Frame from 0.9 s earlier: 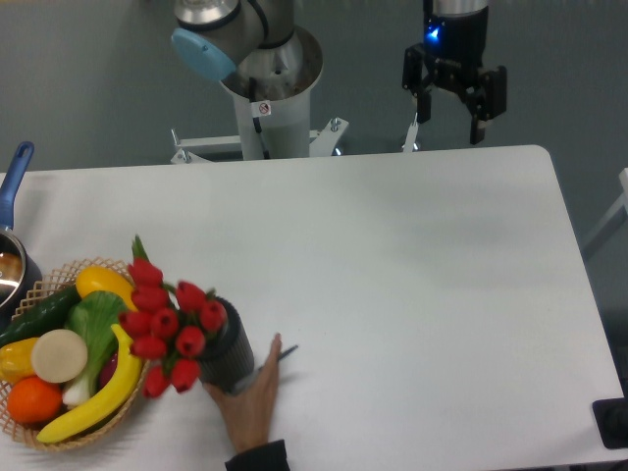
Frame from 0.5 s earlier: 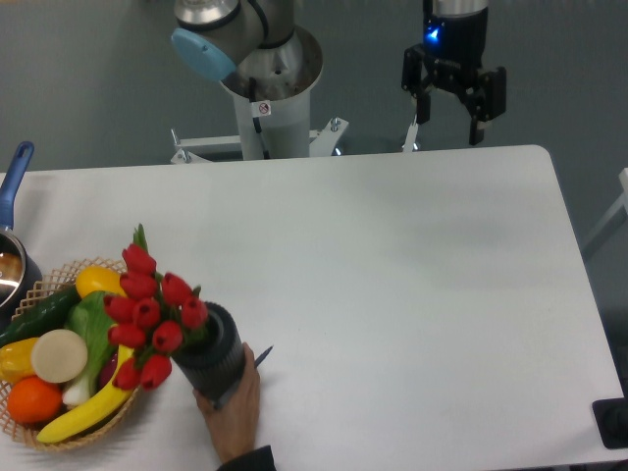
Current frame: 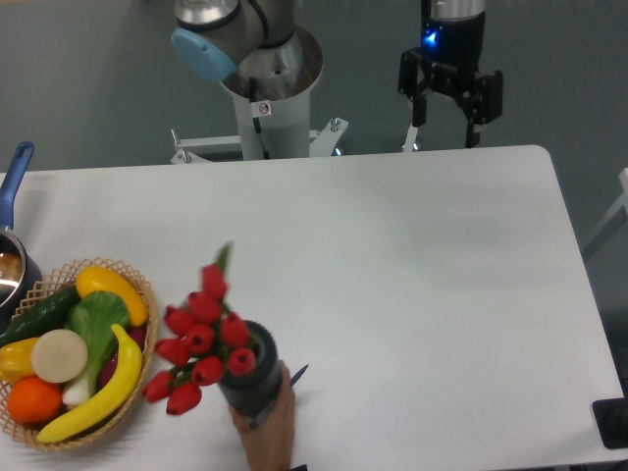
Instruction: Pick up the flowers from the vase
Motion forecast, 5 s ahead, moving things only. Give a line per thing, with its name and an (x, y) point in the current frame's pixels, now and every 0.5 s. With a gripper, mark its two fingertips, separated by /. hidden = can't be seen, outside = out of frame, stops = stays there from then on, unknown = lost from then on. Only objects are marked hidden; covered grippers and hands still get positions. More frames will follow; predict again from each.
gripper: (468, 145)/(419, 126) (456, 161)/(399, 145) (412, 198)/(354, 176) (375, 256)/(322, 226) (320, 287)/(275, 248) (292, 310)/(251, 266) (294, 327)/(248, 281) (271, 343)/(229, 295) (262, 358)/(224, 308) (249, 361)/(214, 310) (236, 364)/(204, 312)

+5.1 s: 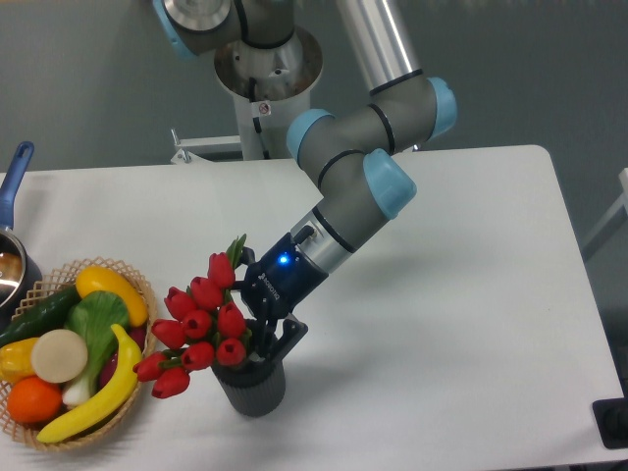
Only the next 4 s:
red tulip bouquet: (199, 328) (196, 326) (192, 325) (201, 323) (198, 311) (189, 294) (181, 282) (185, 255) (292, 232)
gripper: (234, 364)/(201, 312) (224, 360)/(202, 324) (223, 354)/(208, 330) (231, 352)/(216, 330) (236, 344)/(220, 322) (221, 323)/(201, 300) (216, 320)/(194, 295) (208, 290)/(181, 265) (289, 274)/(258, 251)

